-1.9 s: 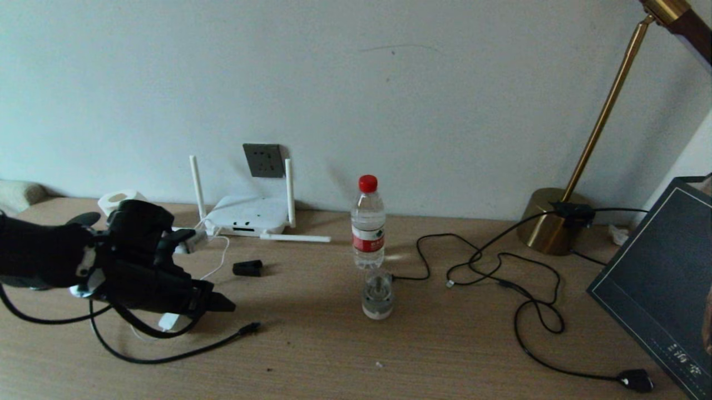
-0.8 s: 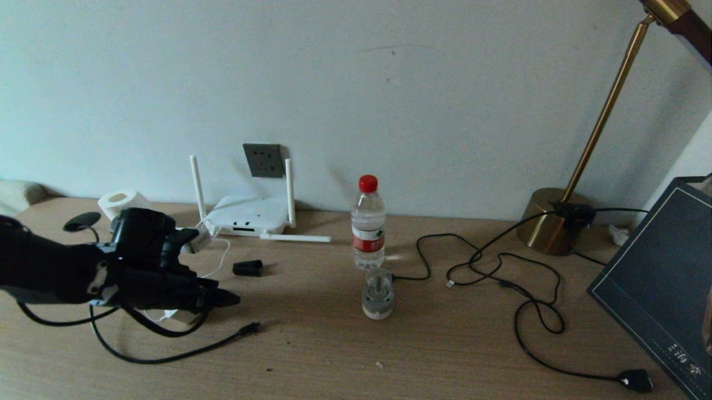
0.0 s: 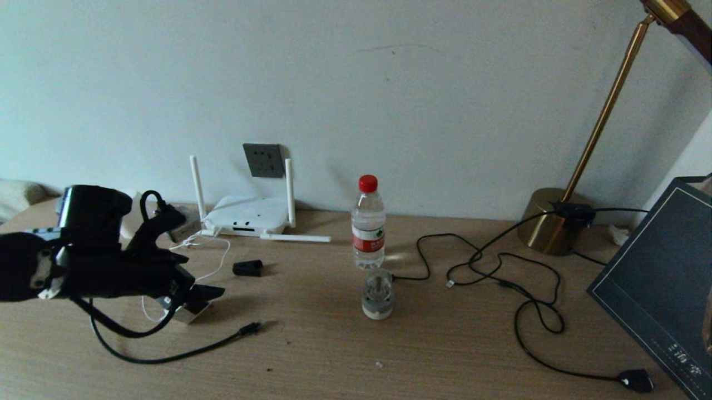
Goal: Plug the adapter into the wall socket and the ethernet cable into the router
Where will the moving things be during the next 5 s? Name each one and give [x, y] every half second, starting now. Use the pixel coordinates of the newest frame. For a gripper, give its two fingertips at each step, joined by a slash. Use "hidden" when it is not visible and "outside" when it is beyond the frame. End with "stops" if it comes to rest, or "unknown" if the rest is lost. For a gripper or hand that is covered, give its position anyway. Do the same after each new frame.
white power adapter: [185, 309] [185, 309] [185, 309] [185, 309] [185, 309] [185, 309] [193, 294] [203, 276] [216, 239] [231, 200] [254, 183]
robot's left gripper: [182, 270]/[218, 302] [178, 284]/[203, 324] [177, 285]/[201, 325] [182, 292]/[204, 332] [183, 289]/[202, 330] [182, 292]/[200, 331] [189, 306]/[193, 316] [198, 293]/[202, 302] [206, 242]/[214, 247] [233, 202]/[243, 204] [259, 189]/[268, 191]

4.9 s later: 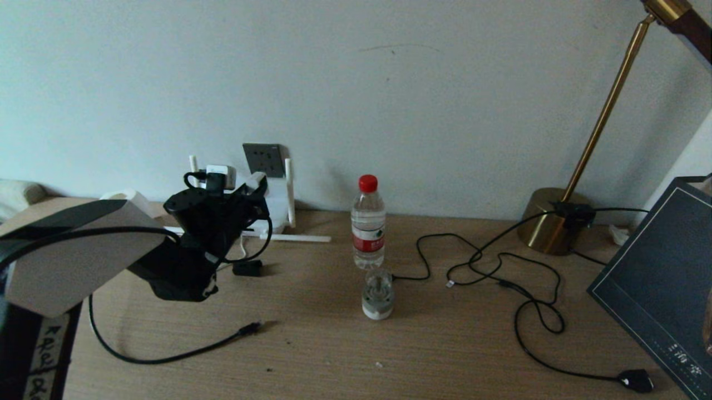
white power adapter: [254, 183] [255, 178] [250, 173] [244, 168] [246, 167] [248, 167] stops
robot's left gripper: [258, 189]/[268, 191] [257, 185]/[266, 186] [251, 176]/[261, 177] [249, 173]/[258, 174] [250, 174]/[259, 175] [251, 172]/[260, 173] stops

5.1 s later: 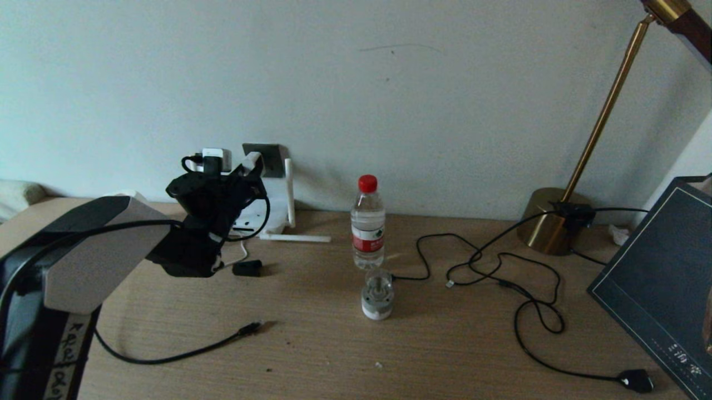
robot's left gripper: [254, 169]/[264, 170] [255, 165]/[265, 166] [256, 165]/[265, 166] [257, 164]/[266, 165] [257, 165]/[266, 166] [256, 165]/[267, 166] [247, 161]/[276, 165] [239, 160]/[276, 164] [215, 136]/[264, 149] [207, 247]/[245, 297] [214, 310]/[236, 369]

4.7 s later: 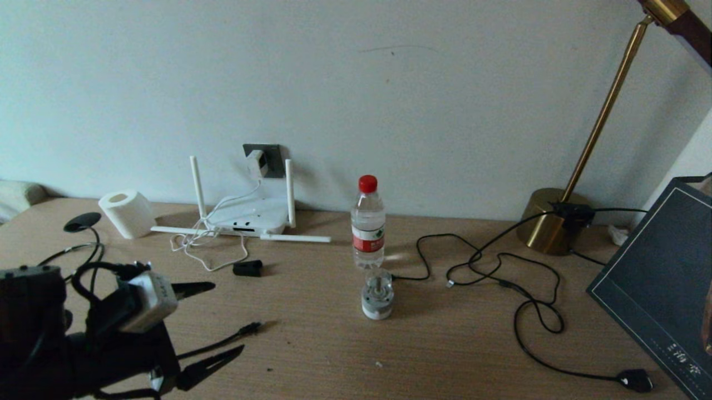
robot's left gripper: [208, 296]/[236, 357] [218, 309]/[239, 365] [223, 315]/[243, 366] [221, 320]/[238, 361] [231, 344]/[231, 345] [231, 337]/[232, 338] [228, 339]/[229, 340] [230, 331]/[236, 355] [230, 324]/[241, 366] [235, 332]/[241, 358] [241, 343]/[241, 346]

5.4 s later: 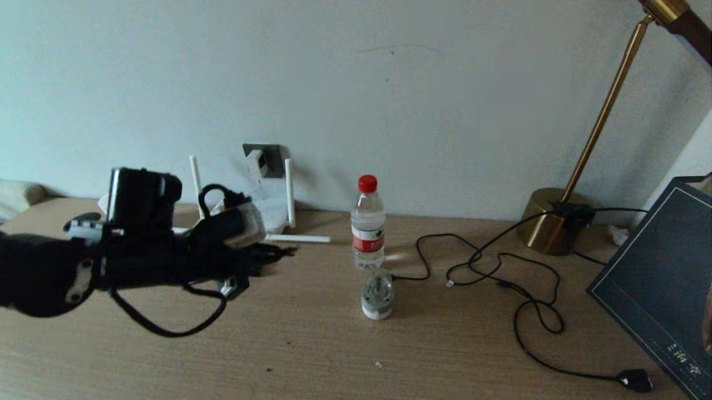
black ethernet cable: [150, 264] [168, 220] [191, 218] [219, 225] [242, 233] [251, 240] [259, 244] [265, 244] [265, 239] stops
robot's left gripper: [276, 262]/[276, 265] [297, 198]/[298, 202] [331, 214]/[332, 218] [375, 229]/[376, 233] [404, 243]/[404, 248] [421, 257]/[422, 262] [440, 259]/[441, 264] [448, 258]/[448, 262] [446, 259]/[446, 263] [443, 254]/[444, 258] [445, 252]/[446, 256]
robot's right gripper: outside outside outside [634, 278]/[623, 261] [486, 250]/[493, 235] [445, 246]/[460, 228] [452, 245]/[469, 225] [457, 243]/[475, 226] [457, 248]/[474, 230] [459, 253]/[470, 236] [462, 249]/[463, 248]

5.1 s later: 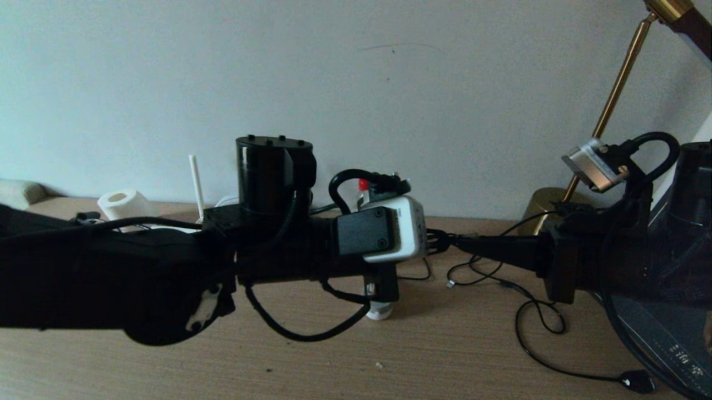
black ethernet cable: [264, 234] [262, 242] [261, 248] [259, 248] [258, 248] [258, 248] [257, 246] [257, 246] [257, 247] [264, 241] [273, 233]
robot's left gripper: [445, 254]/[446, 259] [445, 264]/[445, 268] [444, 268]/[444, 273] [443, 267]/[444, 271] [443, 264]/[444, 269] [443, 264]/[444, 269] [443, 262]/[443, 266] [441, 261]/[442, 265] [441, 260]/[442, 265] [432, 223]/[439, 277] [417, 144]/[435, 229]
robot's right gripper: [461, 249]/[462, 248] [461, 250]/[461, 249] [459, 255]/[465, 246] [459, 251]/[465, 240] [459, 246]/[459, 246] [458, 249]/[460, 246] [454, 255]/[463, 241] [455, 253]/[462, 244] [458, 249]/[459, 248] [461, 242]/[462, 241] [472, 177]/[471, 182]

